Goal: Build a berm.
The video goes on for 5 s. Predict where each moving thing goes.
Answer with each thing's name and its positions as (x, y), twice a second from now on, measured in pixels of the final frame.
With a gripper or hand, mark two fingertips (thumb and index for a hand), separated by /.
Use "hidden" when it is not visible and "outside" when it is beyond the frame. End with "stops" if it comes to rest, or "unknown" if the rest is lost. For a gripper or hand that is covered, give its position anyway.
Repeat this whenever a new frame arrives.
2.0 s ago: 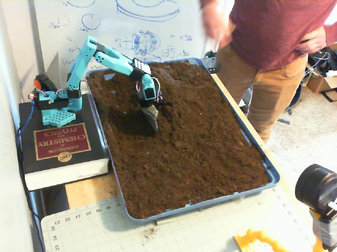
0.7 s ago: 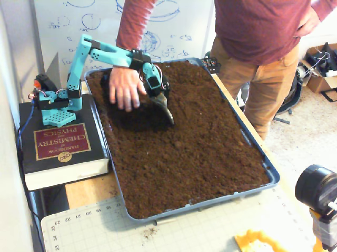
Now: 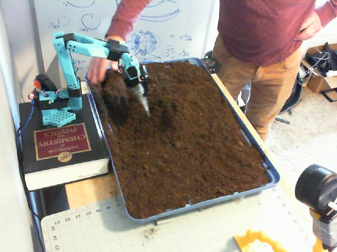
gripper with trowel blade: (148, 116)/(150, 114) (132, 115)/(134, 113) (118, 111)/(119, 109) (111, 115)/(113, 113) (119, 116)/(121, 114) (132, 115)/(134, 113) (145, 111)/(147, 109) (150, 105)/(151, 103) (157, 100)/(158, 98) (149, 98)/(150, 96) (121, 102)/(122, 100)
hand on the left: (115, 70)/(101, 81) (125, 75)/(101, 79) (172, 51)/(156, 52) (169, 59)/(156, 59) (205, 35)/(196, 40) (244, 8)/(241, 19) (247, 12)/(244, 23) stops
hand on the right: (302, 27)/(295, 38) (305, 29)/(297, 39) (305, 33)/(296, 43) (302, 36)/(293, 46) (300, 36)/(291, 46) stops

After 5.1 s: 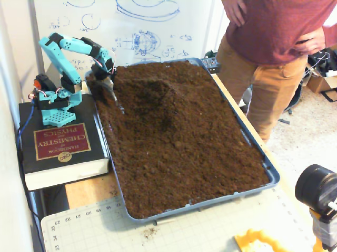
gripper with trowel blade: (116, 103)/(117, 101) (114, 110)/(116, 108) (122, 111)/(124, 109) (132, 107)/(134, 105) (143, 102)/(145, 100) (145, 98)/(146, 96) (133, 94)/(135, 93) (112, 117)/(114, 115) (125, 143)/(126, 141) (130, 146)/(132, 143) (137, 143)/(140, 140)

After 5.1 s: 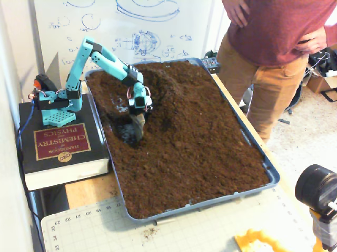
gripper with trowel blade: (139, 142)/(142, 139) (154, 125)/(155, 123) (163, 110)/(164, 108) (160, 100)/(161, 98) (146, 99)/(148, 97) (141, 99)/(142, 97) (135, 99)/(136, 97) (142, 98)/(144, 96) (141, 97)/(142, 95) (123, 97)/(124, 95) (127, 103)/(129, 100)

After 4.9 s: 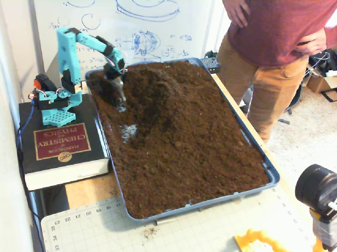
gripper with trowel blade: (124, 103)/(126, 101) (139, 99)/(141, 97) (155, 88)/(156, 86) (171, 76)/(172, 74) (188, 76)/(190, 74) (202, 90)/(203, 88) (207, 93)/(208, 92) (202, 105)/(203, 103) (196, 110)/(197, 108) (189, 110)/(190, 108) (183, 110)/(184, 108)

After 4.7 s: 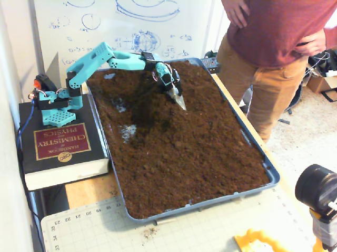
gripper with trowel blade: (185, 110)/(186, 108) (182, 110)/(183, 108) (190, 99)/(191, 97) (196, 107)/(197, 104) (190, 106)/(191, 104) (183, 106)/(184, 104) (180, 102)/(181, 100) (185, 93)/(186, 92) (188, 92)/(189, 91) (183, 95)/(184, 94) (174, 96)/(175, 94)

